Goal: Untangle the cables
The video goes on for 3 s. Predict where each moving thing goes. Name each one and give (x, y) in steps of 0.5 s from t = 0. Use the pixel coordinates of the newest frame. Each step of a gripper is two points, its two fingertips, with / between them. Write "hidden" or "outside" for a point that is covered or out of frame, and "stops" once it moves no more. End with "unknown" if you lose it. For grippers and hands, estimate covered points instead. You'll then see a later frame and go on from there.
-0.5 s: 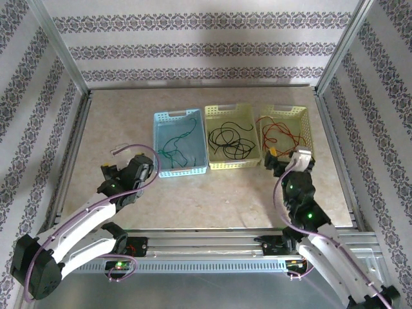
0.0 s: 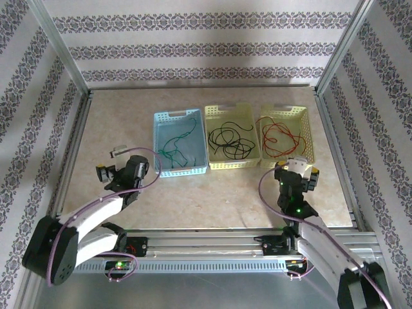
yellow plastic basket: (286, 136) (285, 128) (283, 121) stops
red cable: (280, 138) (278, 133) (276, 127) stops
robot's left gripper: (102, 165)/(125, 158) (114, 154)/(136, 151) (118, 150)/(141, 148) (120, 147)/(143, 146) (116, 147)/(139, 145) stops
robot's right gripper: (286, 162)/(311, 168) (292, 153)/(315, 162) (275, 142)/(296, 145) (271, 139)/(293, 141) stops

